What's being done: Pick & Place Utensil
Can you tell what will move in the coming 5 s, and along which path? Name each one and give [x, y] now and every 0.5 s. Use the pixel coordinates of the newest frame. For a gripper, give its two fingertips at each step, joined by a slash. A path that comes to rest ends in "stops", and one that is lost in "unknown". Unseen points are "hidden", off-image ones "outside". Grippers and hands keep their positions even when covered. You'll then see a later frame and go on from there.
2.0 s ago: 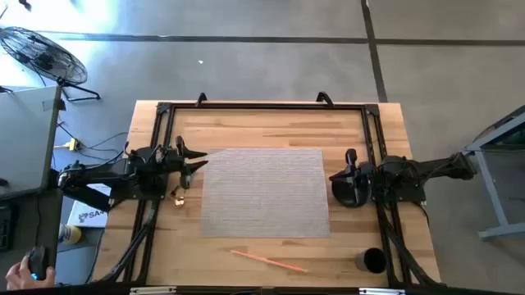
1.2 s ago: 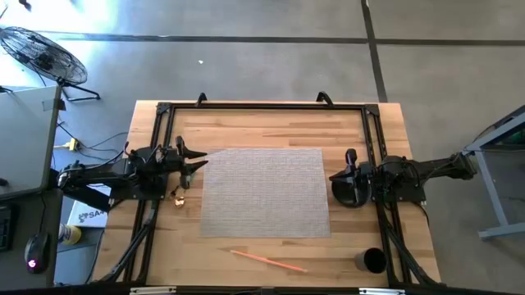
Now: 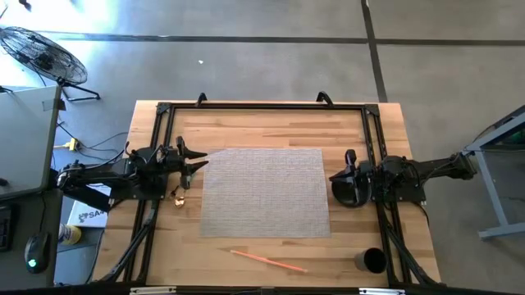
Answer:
black bowl: [351, 188] [351, 188] [351, 188] [351, 188] [351, 188] [351, 188] [351, 188] [351, 188] [351, 189] [349, 198] [345, 202]
robot's right gripper: [330, 179]/[329, 179] [330, 180]/[329, 180] [330, 173]/[330, 172] [328, 167]/[328, 167] [320, 172]/[320, 171] [322, 177]/[322, 177] [332, 175]/[332, 173] [333, 179]/[331, 175] [334, 184]/[331, 178] [334, 184]/[332, 182] [334, 185]/[333, 184]

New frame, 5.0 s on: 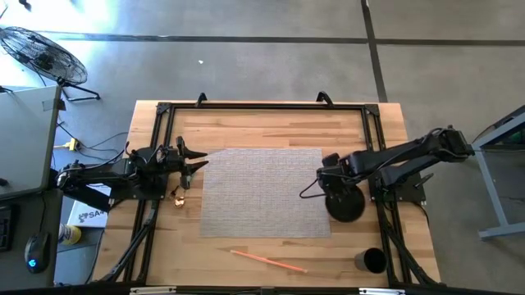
black bowl: [345, 202] [315, 190] [282, 178] [275, 176] [273, 179] [268, 179] stops
robot's right gripper: [334, 185]/[333, 184] [312, 169]/[312, 169] [285, 158]/[286, 157] [277, 161]/[278, 160] [280, 164]/[280, 163] [273, 165]/[274, 164] [270, 166]/[271, 163] [267, 163]/[269, 156] [275, 172]/[276, 165] [302, 185]/[304, 179] [330, 212]/[331, 202]

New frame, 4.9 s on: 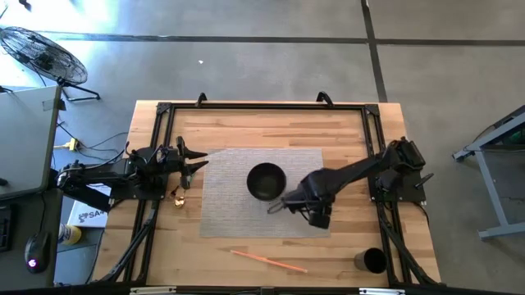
dark gray cup: [371, 261] [371, 261] [371, 261] [371, 261] [371, 261] [374, 256] [374, 251] [370, 245] [367, 239] [355, 212] [341, 178]
robot's right gripper: [327, 205]/[329, 197] [334, 226]/[338, 208] [342, 243]/[345, 224] [354, 258]/[358, 238] [359, 262]/[362, 242] [363, 267]/[368, 246] [378, 266]/[384, 245] [379, 268]/[385, 248] [371, 254]/[377, 237] [351, 223]/[360, 209] [332, 181]/[346, 176]

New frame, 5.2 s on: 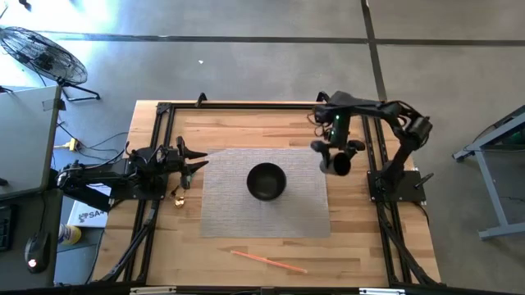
dark gray cup: [336, 165] [318, 154] [315, 152] [314, 150] stops
robot's right gripper: [328, 169]/[344, 168] [307, 153]/[321, 160] [306, 152]/[321, 160] [305, 151]/[321, 159] [303, 149]/[320, 158] [302, 146]/[319, 155] [307, 138]/[323, 145] [308, 122]/[324, 129] [303, 97]/[320, 96] [274, 153]/[283, 134] [260, 229]/[254, 206]

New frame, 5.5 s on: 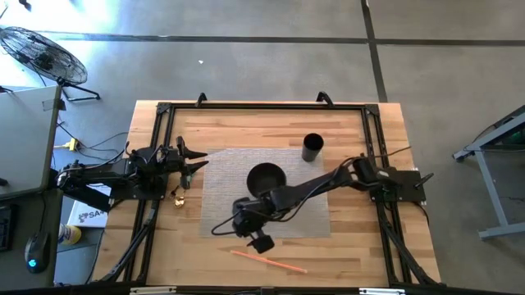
orange straw: [269, 261] [269, 261] [269, 261] [270, 259] hidden hidden hidden hidden hidden [315, 128] [309, 127]
robot's right gripper: [248, 246]/[238, 227] [241, 251]/[237, 232] [239, 259]/[237, 242] [250, 256]/[249, 250] [250, 256]/[250, 256] [239, 242]/[239, 242] [264, 194]/[264, 194] [287, 175]/[287, 175] [294, 145]/[294, 145] [317, 117]/[317, 117] [304, 119]/[304, 119]

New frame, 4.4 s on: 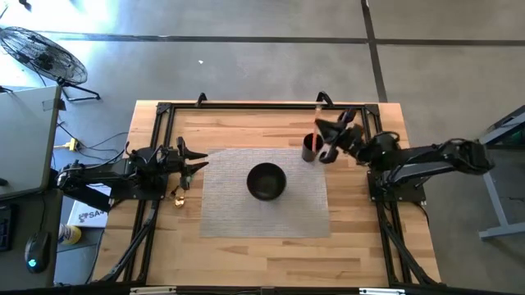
orange straw: [317, 128] [309, 127] [308, 125] [310, 122] [310, 121] [311, 120] [311, 120] [309, 126] [304, 135] stops
robot's left gripper: [208, 156]/[209, 162] [208, 156]/[209, 162] [208, 156]/[209, 162] [208, 156]/[208, 162] [208, 156]/[209, 162] [208, 156]/[209, 162] [208, 156]/[209, 162] [208, 156]/[209, 162] [208, 156]/[209, 162] [206, 153]/[207, 159] [209, 176]/[207, 182]
robot's right gripper: [315, 120]/[315, 120] [306, 118]/[306, 118] [302, 117]/[302, 117] [305, 113]/[305, 113] [306, 112]/[306, 112] [307, 111]/[307, 111] [308, 110]/[308, 110] [304, 118]/[307, 115] [298, 137]/[305, 128] [288, 159]/[289, 146] [285, 161]/[286, 149]

